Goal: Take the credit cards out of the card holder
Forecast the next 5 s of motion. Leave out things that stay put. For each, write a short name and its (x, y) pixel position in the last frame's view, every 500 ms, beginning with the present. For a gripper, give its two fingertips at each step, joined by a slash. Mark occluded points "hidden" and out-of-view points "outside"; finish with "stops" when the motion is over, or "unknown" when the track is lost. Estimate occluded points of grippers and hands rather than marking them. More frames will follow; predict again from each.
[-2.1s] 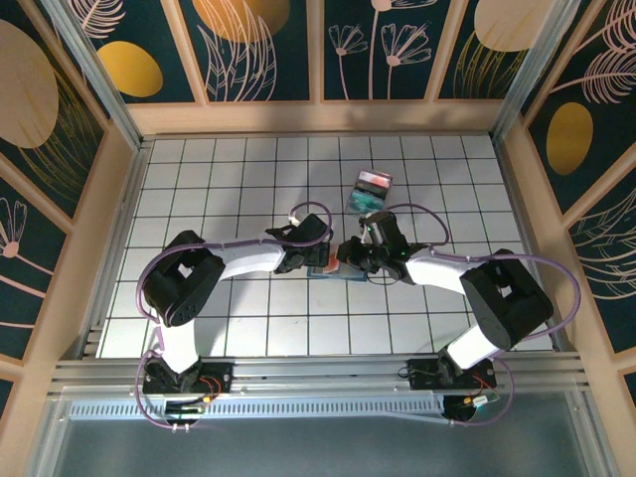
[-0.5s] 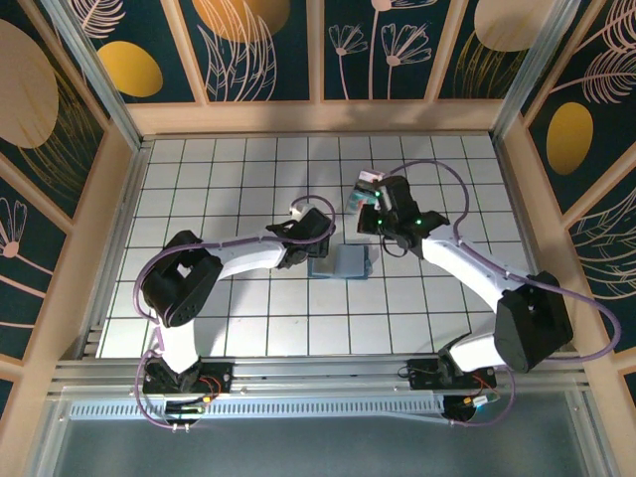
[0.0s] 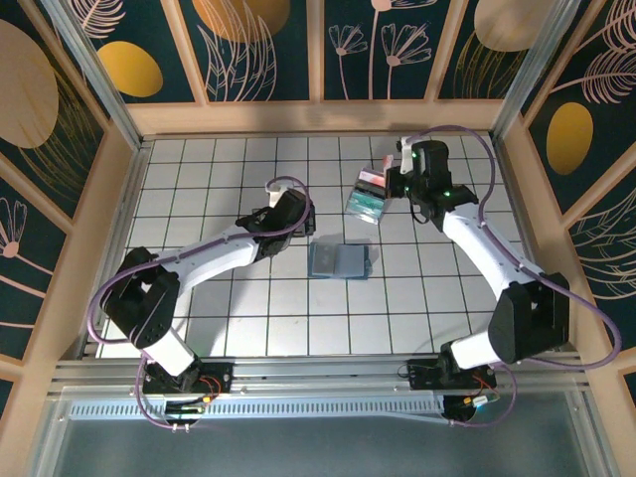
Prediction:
red and white credit card: (387, 169) (374, 164) (378, 162) (379, 169) (377, 173) stops
robot's left gripper: (270, 213)/(306, 211) (270, 223)/(305, 220) (271, 220)/(306, 217) (269, 215)/(303, 210) (267, 214)/(301, 209) (264, 212)/(298, 206) (264, 212)/(297, 206) (263, 212)/(296, 206) (261, 213)/(294, 206) (253, 221)/(286, 212) (248, 230)/(280, 218)
robot's right gripper: (387, 172)/(387, 172) (373, 167)/(373, 167) (380, 164)/(380, 164) (379, 167)/(379, 167) (377, 171)/(377, 171) (373, 172)/(373, 172) (374, 174)/(374, 174) (373, 177)/(375, 174) (376, 169)/(381, 164) (353, 198)/(364, 194) (350, 256)/(361, 255)

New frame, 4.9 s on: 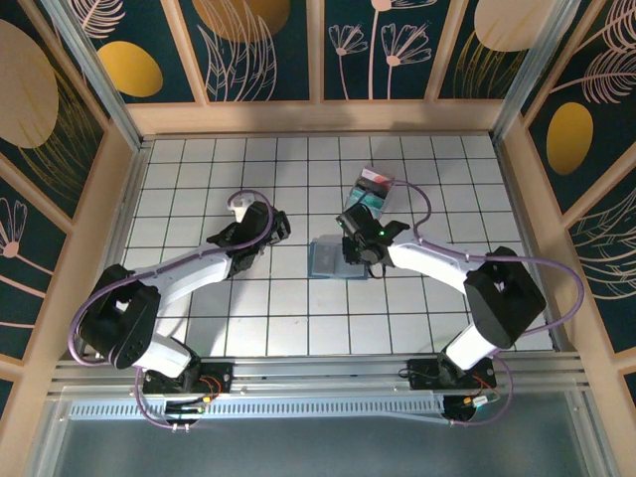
robot's left gripper: (247, 228)/(278, 216) (280, 237)/(313, 233) (271, 257)/(301, 244) (261, 258)/(290, 242) (255, 260)/(284, 244) (250, 257)/(280, 242) (249, 257)/(279, 241) (247, 257)/(277, 242) (247, 248)/(279, 234) (269, 238)/(303, 233) (280, 241)/(314, 240)
robot's right gripper: (346, 251)/(357, 250) (357, 259)/(368, 258) (326, 259)/(336, 258) (313, 262)/(328, 259) (318, 260)/(324, 259) (316, 259)/(328, 257) (308, 260)/(325, 258) (314, 262)/(325, 260) (321, 260)/(321, 260) (328, 261)/(328, 261) (334, 259)/(334, 259)

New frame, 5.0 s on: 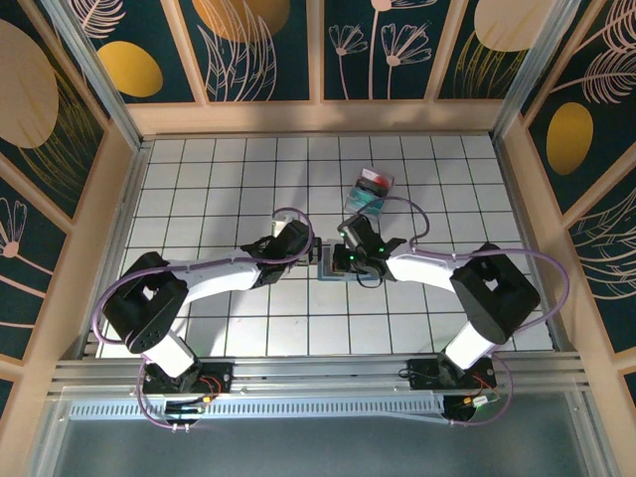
robot's left gripper: (280, 241)/(314, 240) (292, 254)/(325, 259) (297, 250)/(330, 254) (321, 238)/(354, 244) (319, 239)/(352, 246) (293, 234)/(327, 232) (281, 243)/(315, 240) (288, 254)/(321, 254) stops
robot's right gripper: (334, 259)/(334, 259) (337, 256)/(337, 256) (337, 249)/(348, 250) (371, 228)/(384, 231) (384, 223)/(398, 227) (371, 230)/(382, 232) (347, 246)/(354, 247) (342, 249)/(346, 250) (334, 253)/(338, 253) (336, 254)/(341, 255) (336, 259)/(341, 260)

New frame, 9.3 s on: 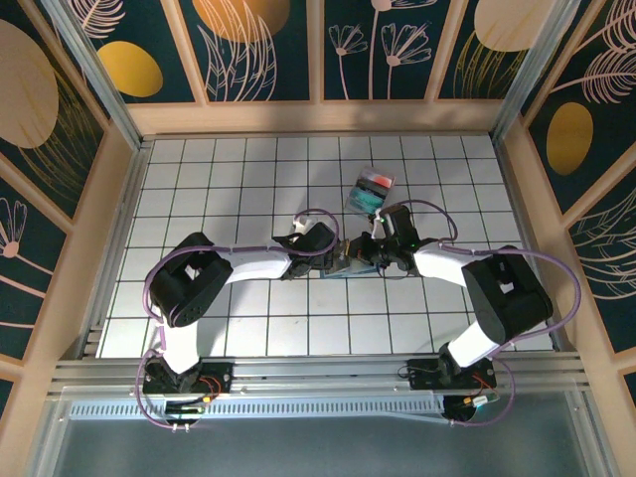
black credit card: (340, 256) (341, 256) (343, 256) (344, 255) (349, 253) (361, 235) (373, 201) (377, 182) stops
robot's right gripper: (345, 251)/(345, 251) (350, 252)/(351, 252) (353, 251)/(353, 251) (345, 250)/(347, 250) (349, 250)/(349, 250) (357, 233)/(357, 233) (373, 189)/(373, 189) (377, 174)/(377, 174) (378, 170)/(378, 170) (373, 174)/(373, 174) (371, 180)/(371, 180)

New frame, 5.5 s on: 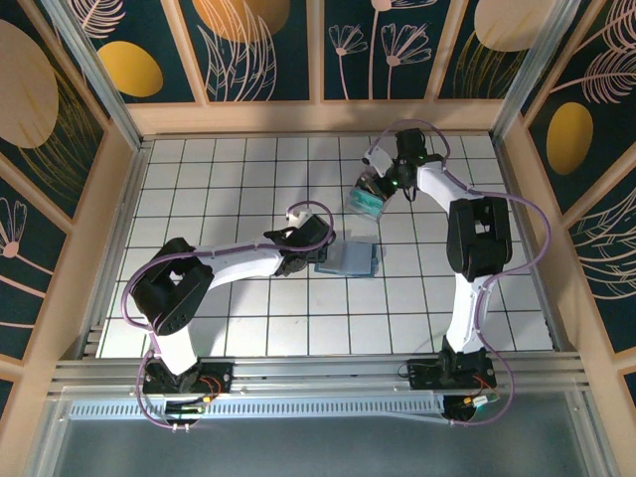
robot's left gripper: (282, 240)/(317, 240) (281, 238)/(316, 238) (268, 230)/(303, 225) (232, 237)/(263, 220) (228, 237)/(258, 218) (228, 238)/(257, 218) (228, 238)/(258, 219) (230, 232)/(260, 213) (227, 230)/(257, 211) (227, 230)/(257, 211) (230, 226)/(262, 210)
robot's right gripper: (369, 183)/(369, 183) (369, 186)/(373, 181) (369, 170)/(378, 166) (340, 230)/(351, 229) (320, 260)/(333, 259) (316, 259)/(334, 258) (320, 260)/(332, 259) (321, 260)/(332, 259) (316, 262)/(334, 260) (319, 262)/(331, 260) (328, 255)/(336, 254)

